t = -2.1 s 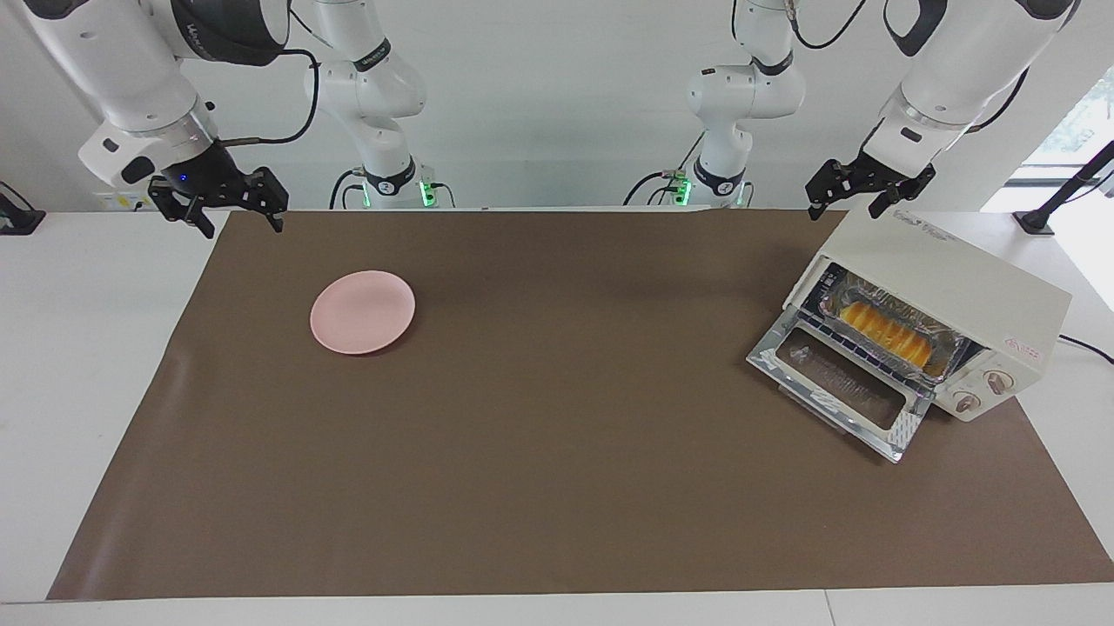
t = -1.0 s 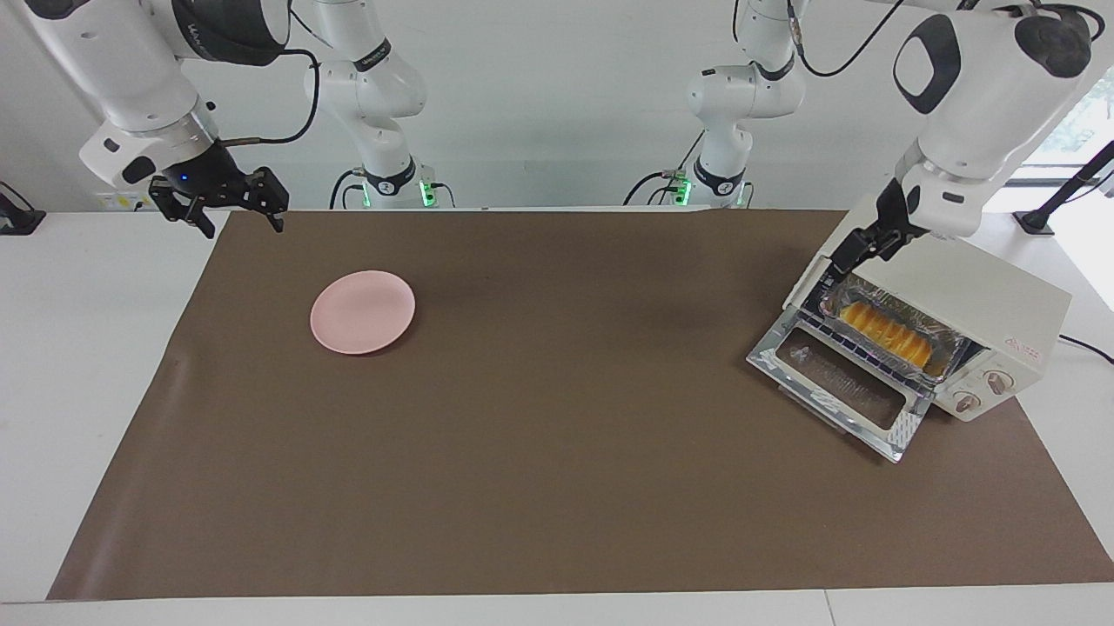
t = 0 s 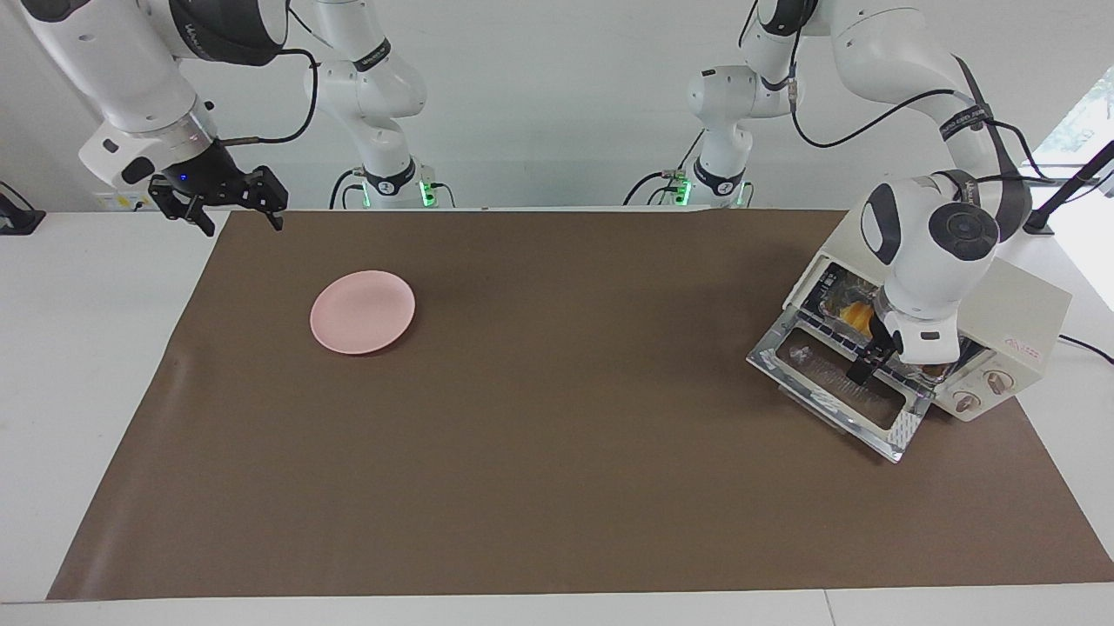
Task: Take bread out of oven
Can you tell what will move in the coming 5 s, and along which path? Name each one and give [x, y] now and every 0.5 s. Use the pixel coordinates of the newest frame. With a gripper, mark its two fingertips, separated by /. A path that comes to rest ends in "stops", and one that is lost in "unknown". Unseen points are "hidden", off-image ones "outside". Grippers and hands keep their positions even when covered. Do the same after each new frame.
foil tray: [888, 330] [885, 332] [871, 338] [793, 346] [689, 343] [589, 338] [578, 346] stops
yellow ridged bread: [886, 334] [884, 336] [866, 342] [780, 349] [674, 348] [576, 345] [567, 355] stops
robot's left gripper: [860, 381]/[891, 347] [858, 372]/[881, 346] [848, 357]/[849, 357] [705, 347]/[706, 347] [561, 322]/[562, 322] [548, 340]/[557, 340] [605, 337]/[656, 326] [803, 246]/[860, 234] [837, 193]/[895, 183] [819, 200]/[876, 191] [819, 196]/[876, 188]
robot's right gripper: [213, 231]/[276, 226] [213, 231]/[276, 226] [213, 231]/[276, 226] [213, 231]/[276, 226] [214, 230]/[277, 225] [213, 229]/[276, 224] [214, 229]/[277, 223] [250, 232]/[313, 227] [360, 262]/[419, 263] [458, 317]/[511, 321] [513, 351]/[560, 356]

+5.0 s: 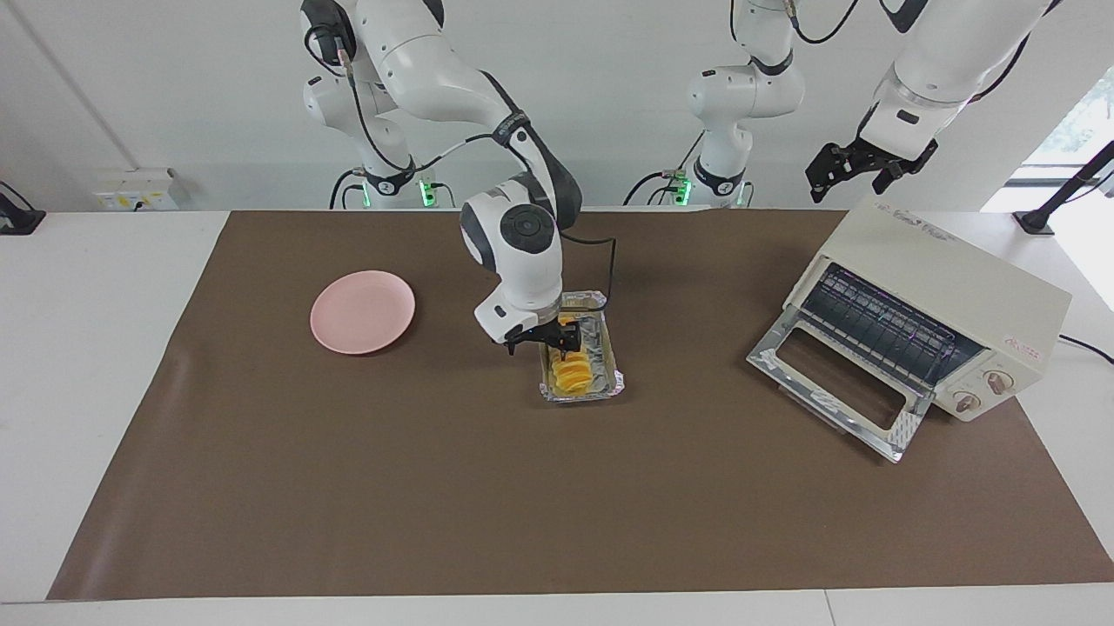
foil tray: [578, 346] [578, 346] [574, 348] [569, 350] [508, 367] [399, 395] [365, 426] [359, 435] stops
yellow ridged bread: [567, 355] [569, 355] [565, 356] [561, 356] [502, 372] [397, 402] [364, 435] stops
robot's right gripper: [513, 352]/[560, 357] [515, 362]/[555, 366] [533, 365]/[537, 366] [533, 361]/[534, 361] [440, 389]/[441, 389] [347, 420]/[348, 420] [329, 444]/[330, 444] [324, 454]/[329, 454] [293, 433]/[338, 428] [323, 426]/[380, 421] [330, 440]/[383, 436]

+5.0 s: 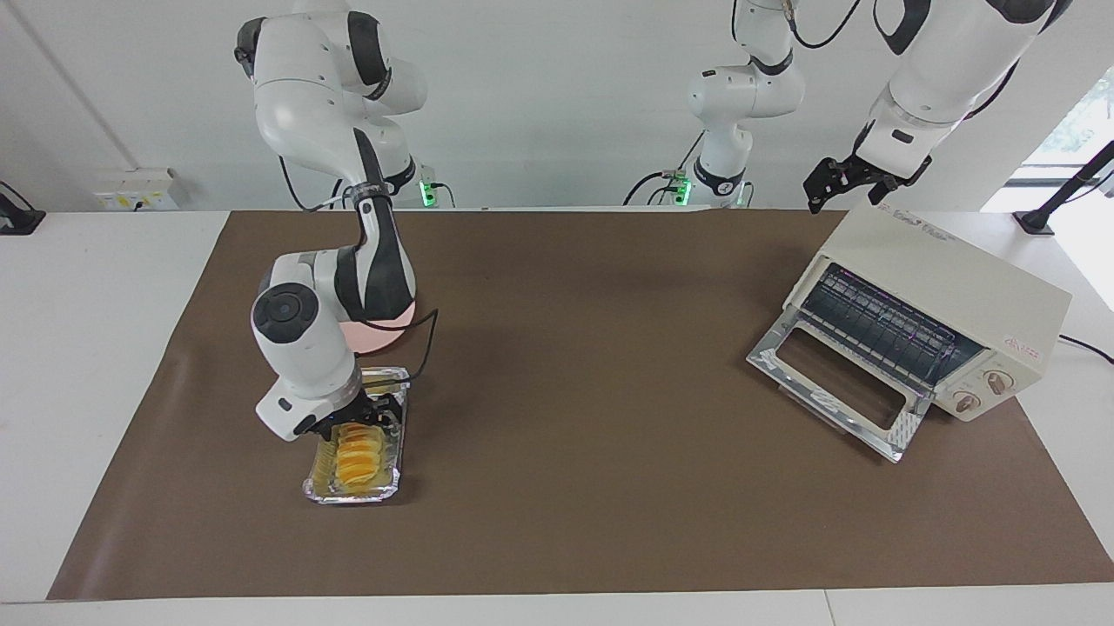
yellow ridged bread: [359, 442] [359, 442] [359, 441] [350, 419] [333, 344] [336, 299] [362, 303] [383, 315] stops
robot's right gripper: [331, 441]/[383, 436] [349, 443]/[369, 442] [355, 444]/[361, 443] [343, 416]/[349, 416] [325, 325]/[330, 325] [338, 284]/[343, 284] [369, 302]/[373, 302] [381, 317]/[385, 317] [370, 317]/[395, 316] [336, 297]/[386, 294] [254, 254]/[312, 249]

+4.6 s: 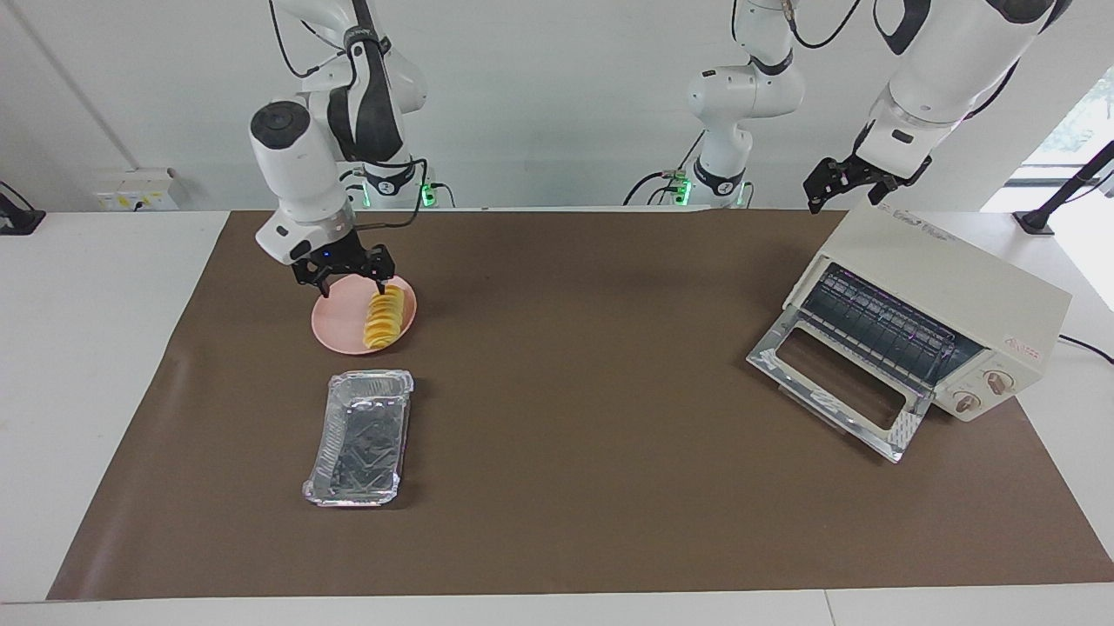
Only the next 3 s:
robot's right gripper: [316, 290]/[369, 287] [242, 238]/[301, 232] [216, 199]/[280, 193] [215, 237]/[278, 231] [202, 204]/[266, 199] stops

